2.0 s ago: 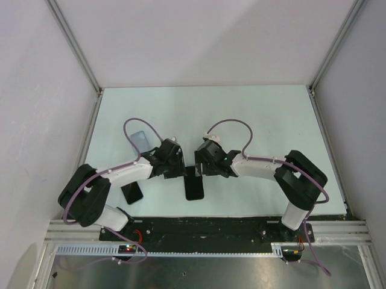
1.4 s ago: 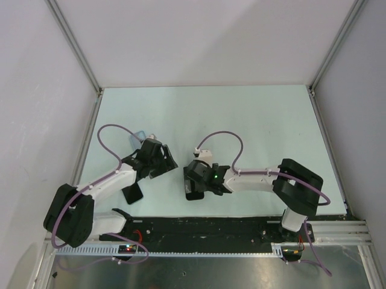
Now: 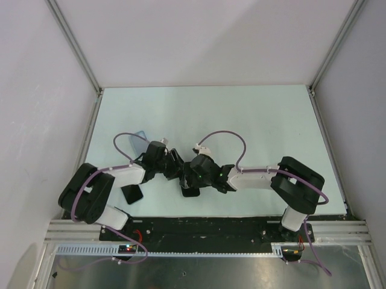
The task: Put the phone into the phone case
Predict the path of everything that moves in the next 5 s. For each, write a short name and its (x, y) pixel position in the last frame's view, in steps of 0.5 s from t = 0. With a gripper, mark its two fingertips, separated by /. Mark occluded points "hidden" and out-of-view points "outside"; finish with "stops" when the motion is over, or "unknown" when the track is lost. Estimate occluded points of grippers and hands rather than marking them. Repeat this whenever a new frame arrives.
phone in black case: (190, 179) (190, 179) (191, 176) (192, 175) (194, 175) (194, 174) (194, 172) (194, 169) (195, 165) (195, 163) (195, 161)
robot's left gripper: (183, 174)/(191, 169) (189, 172)/(190, 171) (192, 168)/(193, 167) (195, 165)/(195, 164) (196, 164)/(197, 164) (196, 164)/(197, 163) (195, 163)/(196, 163) (195, 159)/(195, 159) (197, 154)/(198, 154) (201, 150)/(202, 150) (198, 151)/(199, 150)
robot's right gripper: (183, 183)/(196, 182) (188, 181)/(204, 181) (202, 158)/(212, 160) (197, 154)/(201, 155) (195, 155)/(196, 155) (195, 154)/(198, 154) (197, 155)/(207, 155) (199, 159)/(215, 158) (200, 172)/(212, 170) (202, 171)/(202, 171) (200, 171)/(201, 172)

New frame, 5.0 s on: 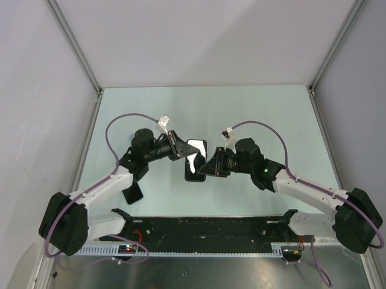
phone in black case: (195, 161) (196, 161) (197, 160) (197, 161) (199, 160) (212, 154) (228, 135) (233, 133) stops
robot's left gripper: (198, 151)/(199, 150) (197, 154)/(198, 153) (197, 151)/(198, 151) (197, 152)/(198, 151) (198, 150)/(199, 150) (184, 141)/(197, 133) (169, 150)/(184, 142) (165, 152)/(181, 143) (162, 152)/(177, 143) (143, 157)/(155, 146) (130, 170)/(142, 159)
robot's right gripper: (200, 171)/(201, 171) (200, 166)/(216, 164) (193, 167)/(209, 164) (187, 166)/(204, 163) (190, 164)/(205, 162) (205, 160)/(221, 158) (224, 137)/(239, 135) (228, 136)/(242, 133) (227, 136)/(245, 134) (230, 121)/(250, 121) (218, 137)/(237, 135)

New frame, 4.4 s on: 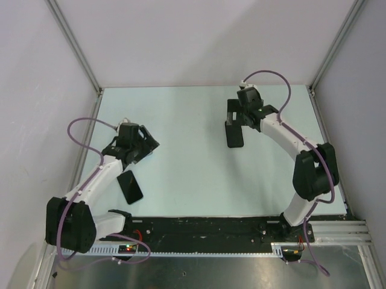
black phone: (130, 187) (130, 187) (130, 187) (130, 188) (132, 187) (155, 182) (174, 173) stops
robot's left gripper: (145, 154)/(158, 144) (134, 164)/(145, 154) (122, 187)/(136, 172) (120, 192)/(134, 177) (122, 190)/(134, 178) (147, 184)/(159, 174) (174, 170)/(187, 160) (147, 151)/(159, 140) (132, 151)/(141, 144) (132, 152)/(139, 147) (136, 155)/(137, 154)
robot's right gripper: (231, 121)/(251, 121) (222, 136)/(241, 134) (214, 139)/(233, 137) (217, 137)/(236, 136) (219, 138)/(238, 137) (219, 137)/(238, 136) (220, 136)/(239, 135) (213, 140)/(232, 138) (193, 155)/(212, 149) (188, 163)/(206, 156) (181, 174)/(198, 164)

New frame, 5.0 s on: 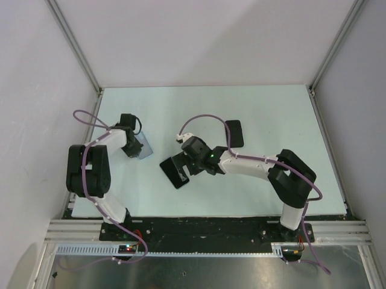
black phone: (174, 173) (174, 173) (174, 173) (175, 172) (184, 167) (187, 167) (189, 166) (188, 167) (188, 167) (185, 168) (180, 170)
light blue phone case: (141, 145) (143, 159) (146, 164) (152, 167) (157, 170) (164, 172) (176, 174) stops
robot's left gripper: (136, 155)/(137, 155) (140, 169)/(140, 169) (141, 174)/(141, 174) (146, 177)/(146, 177) (153, 181)/(153, 181) (159, 182)/(159, 182) (171, 183)/(171, 183) (176, 181)/(176, 181) (174, 179)/(180, 177) (159, 177)/(165, 174) (162, 177)/(165, 175)
robot's right gripper: (180, 175)/(197, 165) (175, 182)/(191, 170) (170, 185)/(185, 172) (174, 181)/(185, 173) (183, 176)/(195, 170) (184, 176)/(196, 171) (184, 175)/(196, 171) (184, 175)/(197, 171) (185, 175)/(198, 171) (178, 175)/(191, 170) (176, 179)/(191, 172)

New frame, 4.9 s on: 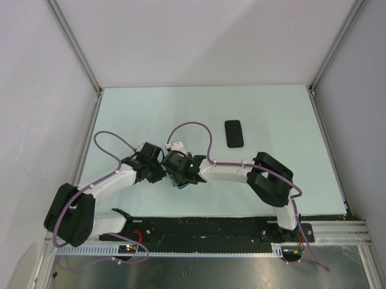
robot's left gripper: (162, 177)/(165, 175) (164, 175)/(165, 175) (163, 173)/(163, 173) (165, 169)/(165, 169) (165, 168)/(165, 168) (166, 168)/(166, 168) (166, 168)/(166, 168) (168, 175)/(168, 175) (171, 176)/(171, 176) stops
robot's right gripper: (176, 178)/(190, 172) (177, 177)/(195, 169) (189, 152)/(195, 151) (188, 151)/(190, 151) (185, 159)/(187, 158) (185, 160)/(187, 160) (193, 154)/(196, 154) (197, 167)/(200, 167) (193, 172)/(195, 171) (191, 175)/(194, 174) (197, 176)/(200, 175)

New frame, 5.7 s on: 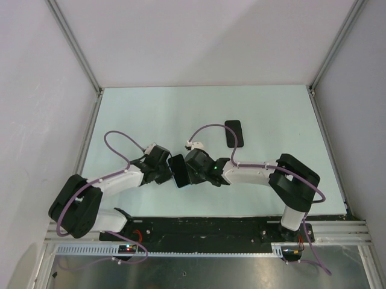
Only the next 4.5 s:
robot's left gripper: (171, 177)/(171, 177) (171, 177)/(171, 177) (171, 177)/(171, 177) (172, 177)/(172, 177) (170, 174)/(170, 174) (165, 160)/(165, 160) stops
robot's right gripper: (189, 178)/(193, 177) (190, 179)/(193, 178) (190, 178)/(192, 177) (190, 177)/(191, 177) (189, 176)/(192, 175) (185, 161)/(190, 160) (179, 157)/(184, 156) stops

